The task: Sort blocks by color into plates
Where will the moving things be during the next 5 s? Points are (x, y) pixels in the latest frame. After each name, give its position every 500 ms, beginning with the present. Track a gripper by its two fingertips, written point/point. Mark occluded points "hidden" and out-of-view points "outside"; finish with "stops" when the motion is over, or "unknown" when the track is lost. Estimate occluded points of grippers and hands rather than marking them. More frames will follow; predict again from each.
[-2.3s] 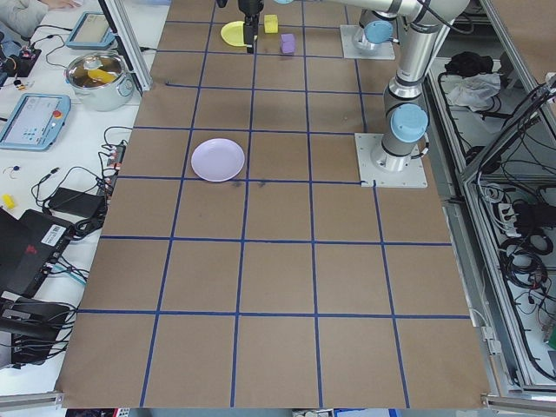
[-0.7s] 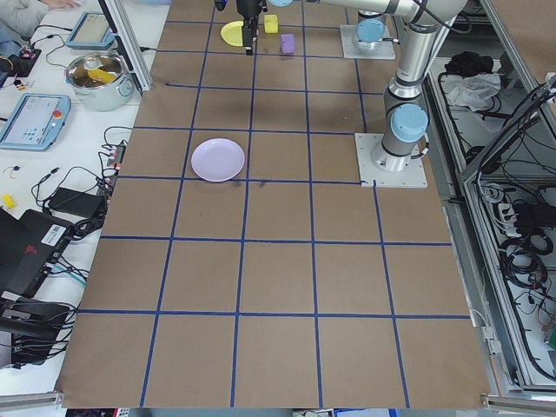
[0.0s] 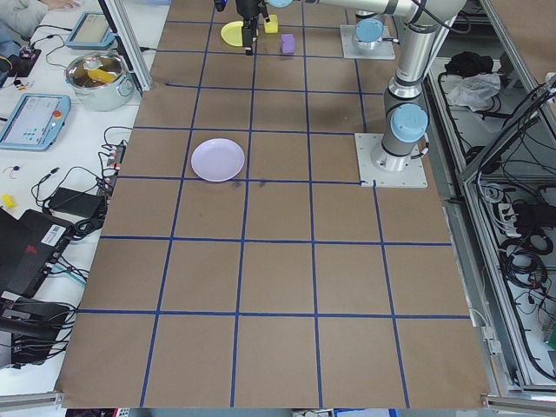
yellow block: (271, 23) (271, 23) (271, 23) hidden hidden hidden hidden (242, 31) stops
right gripper: (268, 22)/(268, 17) (269, 24)/(269, 19) (270, 26)/(270, 21) (264, 29)/(264, 24) (256, 32)/(256, 27) (252, 32)/(252, 28) (250, 32)/(250, 27) (247, 31)/(247, 27) (276, 30)/(278, 25) (283, 36)/(284, 31) (290, 43)/(289, 37)

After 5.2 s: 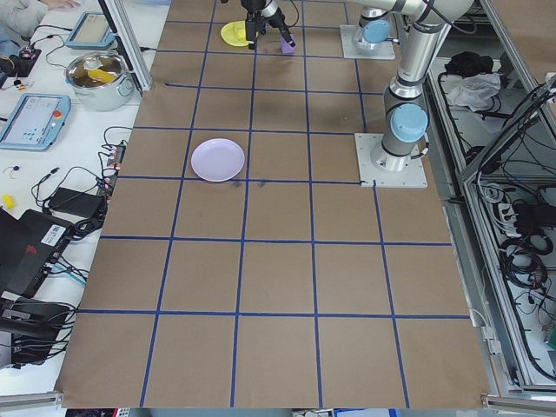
purple block: (288, 43) (283, 42) (279, 40) (276, 46) (273, 70) (271, 94) (268, 104) stops
left gripper: (252, 49)/(252, 43) (252, 50)/(252, 44) (252, 50)/(252, 44) (252, 51)/(252, 45) (252, 52)/(252, 46) (253, 53)/(253, 47) (259, 62)/(259, 56) (255, 61)/(255, 55) (254, 63)/(254, 57) (258, 70)/(258, 63) (260, 82)/(260, 76)
right gripper: (293, 46)/(292, 40) (288, 44)/(288, 38) (284, 41)/(283, 36) (280, 47)/(280, 42) (278, 69)/(278, 64) (275, 91)/(276, 85) (270, 70)/(272, 66) outside outside outside outside

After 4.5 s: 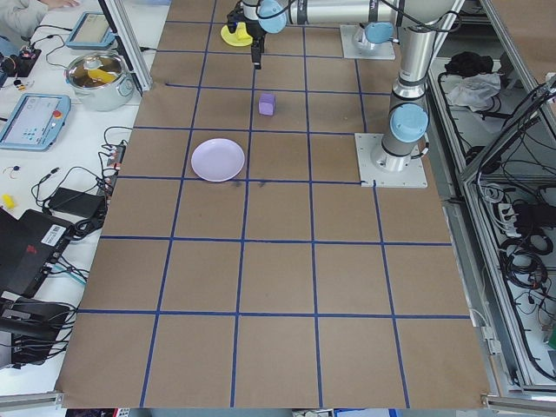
purple block: (267, 104) (267, 104) (267, 104) (267, 104) (264, 105) (262, 106) (253, 115) (236, 139) (225, 153) (223, 157) (223, 159)
left gripper: (258, 70)/(258, 63) (260, 82)/(260, 76) (262, 95)/(262, 88) (263, 107)/(263, 99) (261, 107)/(261, 100) (259, 108)/(259, 101) (251, 117)/(251, 111) (233, 141)/(233, 135) (222, 156)/(222, 149) (220, 158)/(220, 151) (217, 153)/(217, 146)

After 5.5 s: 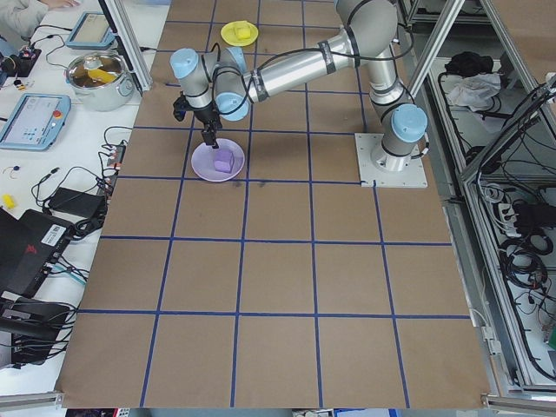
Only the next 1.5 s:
left gripper: (215, 149)/(215, 141) (230, 109)/(230, 102) (245, 70)/(245, 64) (248, 62)/(248, 56)

